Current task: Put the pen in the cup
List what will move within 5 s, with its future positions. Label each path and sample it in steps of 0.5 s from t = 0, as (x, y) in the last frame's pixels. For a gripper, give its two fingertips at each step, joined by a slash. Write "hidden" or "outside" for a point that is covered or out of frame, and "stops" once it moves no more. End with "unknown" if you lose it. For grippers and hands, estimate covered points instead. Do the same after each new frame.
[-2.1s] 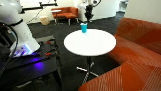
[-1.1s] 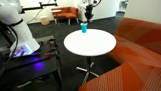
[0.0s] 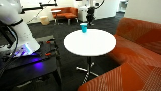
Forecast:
black pen: (89, 26) (88, 29) (88, 29) (88, 36) (88, 38) stops
gripper: (90, 26)/(90, 25) (89, 29)/(89, 29) (89, 29)/(89, 29) (90, 30)/(88, 29) (92, 29)/(87, 27) (91, 29)/(86, 28) (90, 29)/(86, 28) (89, 33)/(85, 31) (89, 36)/(85, 34) (89, 36)/(85, 34) (90, 36)/(86, 34)

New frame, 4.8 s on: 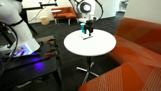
black pen: (88, 38) (88, 38) (88, 38) (88, 38) (88, 38) (87, 34) (88, 28) (89, 24) (88, 23) (88, 22) (88, 20)
gripper: (90, 36)/(86, 34) (91, 37)/(87, 35) (91, 38)/(87, 37) (90, 38)/(89, 38) (89, 38)/(89, 38) (88, 34)/(88, 34) (89, 28)/(88, 28) (90, 24)/(89, 24) (89, 23)/(89, 22) (89, 22)/(89, 22) (88, 20)/(88, 20)

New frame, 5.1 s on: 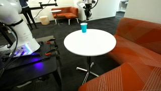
black pen: (88, 20) (87, 18) (88, 16) (88, 16) (88, 15) (87, 14) (86, 14) (85, 14) (84, 15) (84, 16) (84, 18)
gripper: (88, 20)/(88, 20) (88, 18)/(88, 18) (89, 16)/(89, 16) (89, 15)/(89, 15) (90, 14)/(90, 14) (91, 13)/(91, 13) (89, 13)/(88, 12) (85, 13)/(85, 13) (84, 16)/(83, 16) (84, 17)/(84, 17) (85, 18)/(84, 18)

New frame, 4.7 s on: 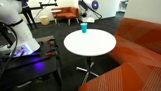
black pen: (84, 16) (84, 18) (85, 20) (85, 22) (84, 25) (84, 27) stops
gripper: (84, 17)/(84, 17) (85, 19)/(84, 19) (85, 20)/(85, 20) (85, 20)/(85, 20) (87, 20)/(83, 21) (88, 19)/(82, 19) (87, 14)/(81, 14) (92, 10)/(85, 10) (95, 10)/(89, 10) (94, 17)/(88, 14) (90, 22)/(86, 18)

